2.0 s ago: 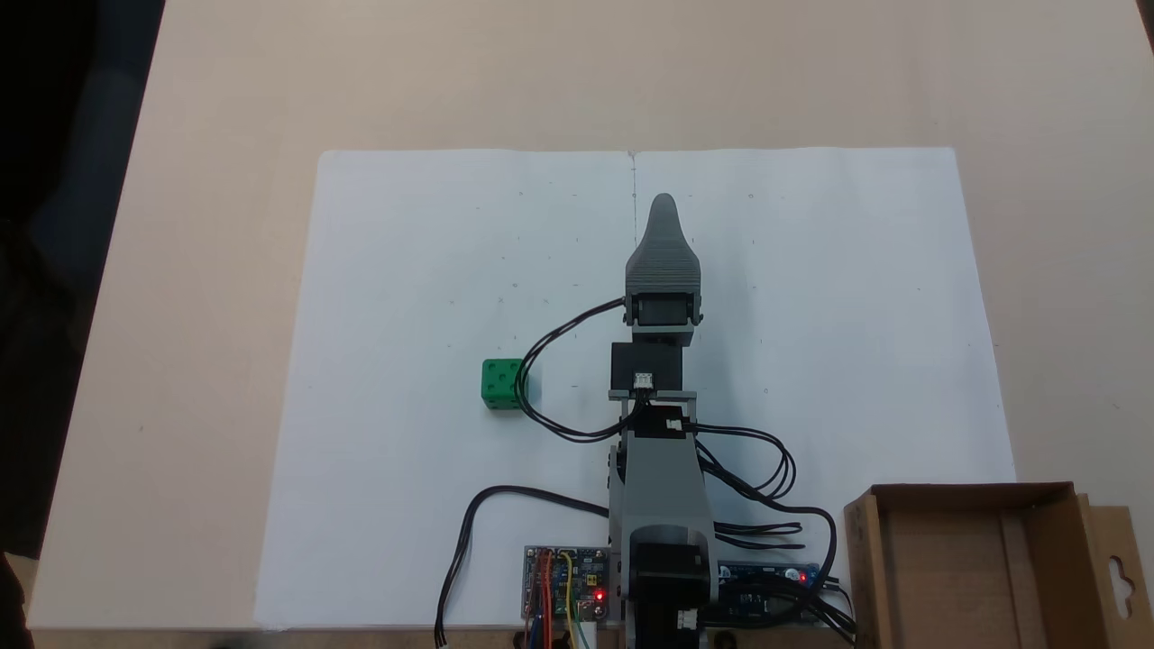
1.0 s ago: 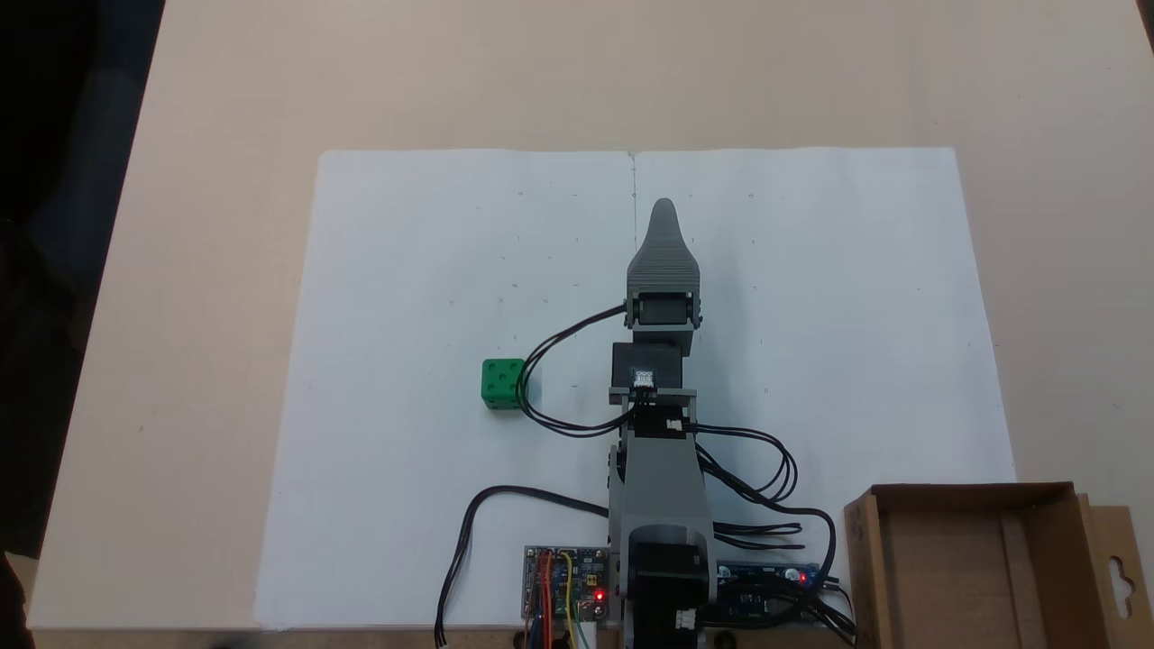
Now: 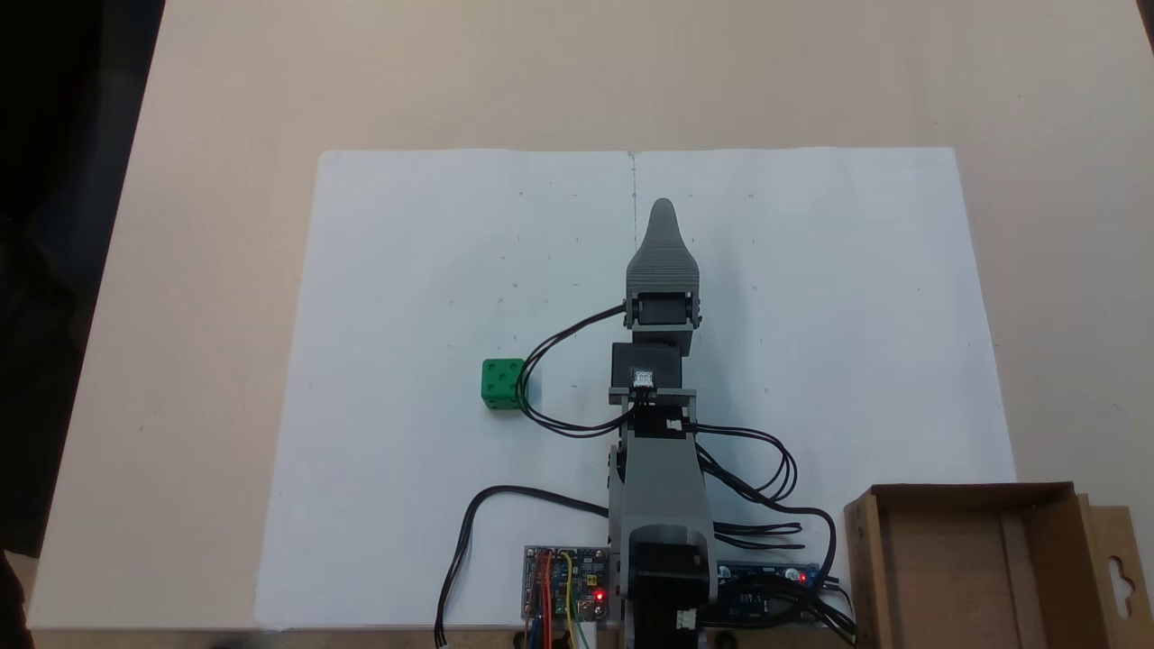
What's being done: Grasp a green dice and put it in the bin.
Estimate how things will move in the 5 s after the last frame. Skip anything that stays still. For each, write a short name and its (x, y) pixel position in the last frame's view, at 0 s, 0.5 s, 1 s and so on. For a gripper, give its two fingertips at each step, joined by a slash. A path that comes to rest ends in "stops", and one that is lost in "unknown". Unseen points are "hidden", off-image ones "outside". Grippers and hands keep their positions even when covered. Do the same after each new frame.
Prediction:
grey robot gripper: (664, 202)/(662, 213) (647, 193)/(647, 207) (608, 184)/(610, 202) (564, 313)/(566, 327) (521, 350)/(524, 365) (511, 357)/(516, 377) (509, 362)/(516, 389) (507, 367)/(516, 401) (503, 368)/(512, 405) stops

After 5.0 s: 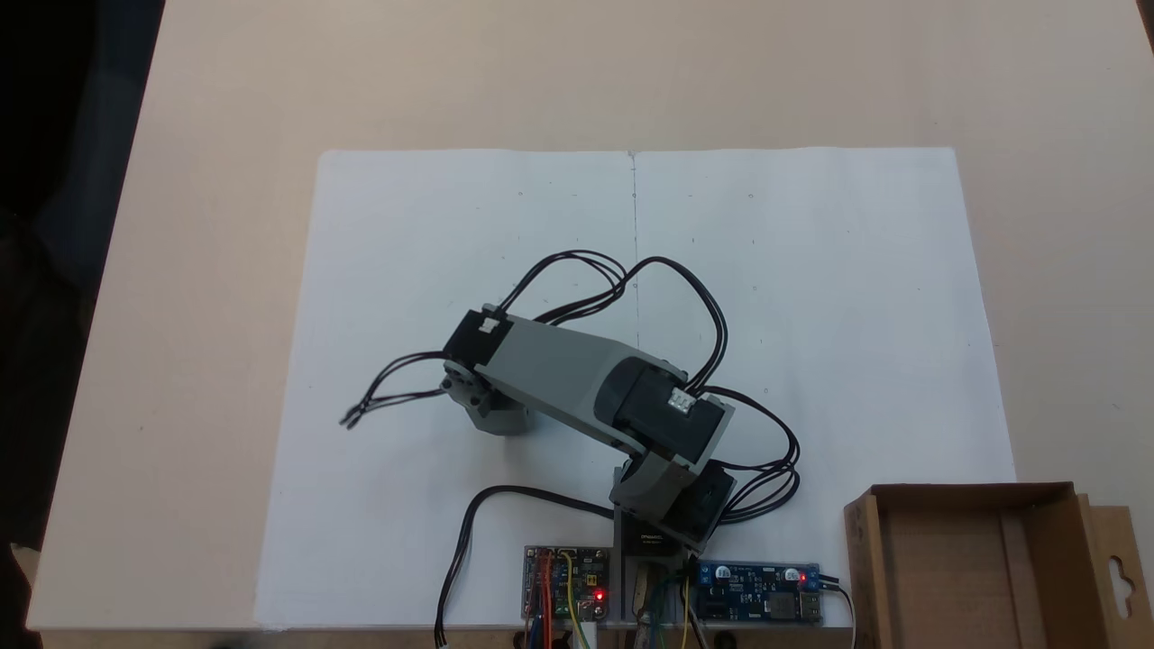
grey robot gripper: (505, 373)/(514, 413) (508, 379)/(517, 416) (508, 378)/(514, 413) (505, 375)/(508, 407) (503, 369)/(507, 402) (506, 350)/(511, 383) (586, 281)/(584, 312) (783, 234)/(763, 264) (1030, 286)/(988, 313) (1123, 503)/(1075, 506) (1022, 550)/(979, 551)

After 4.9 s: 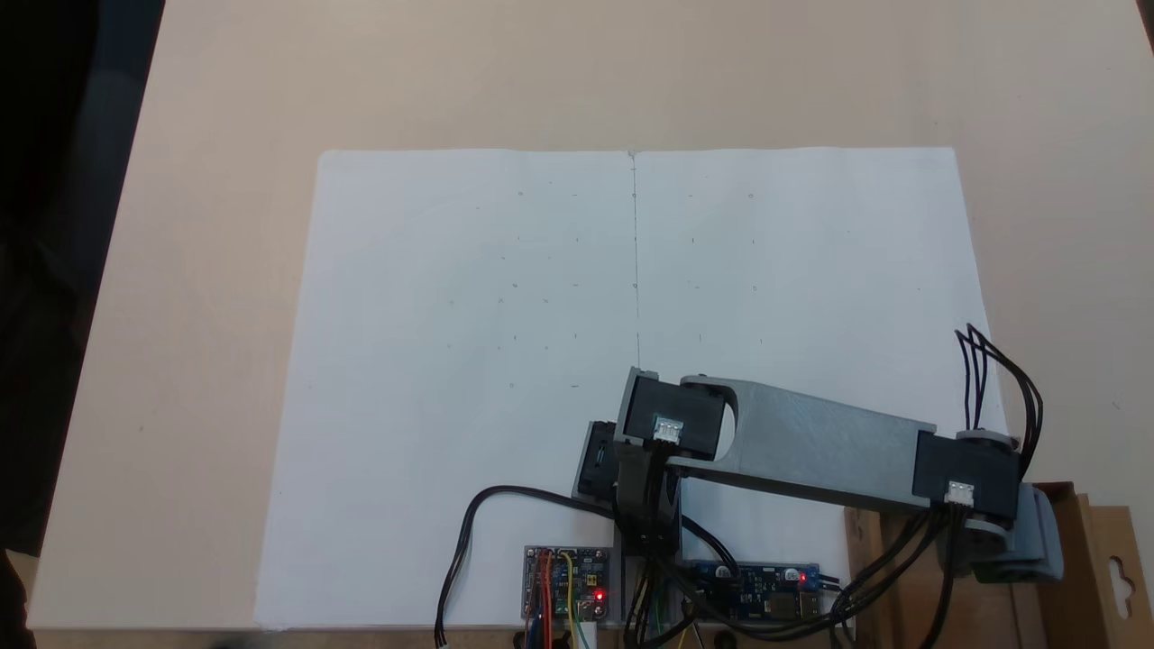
grey robot gripper: (1030, 546)/(988, 548) (992, 566)/(945, 561) (1108, 466)/(1036, 478) (1114, 231)/(1057, 270) (829, 23)/(813, 65) (679, 141)/(676, 166) (649, 228)/(649, 242) (649, 227)/(649, 240) (650, 207)/(650, 220) (653, 197)/(653, 209) (655, 197)/(653, 209)

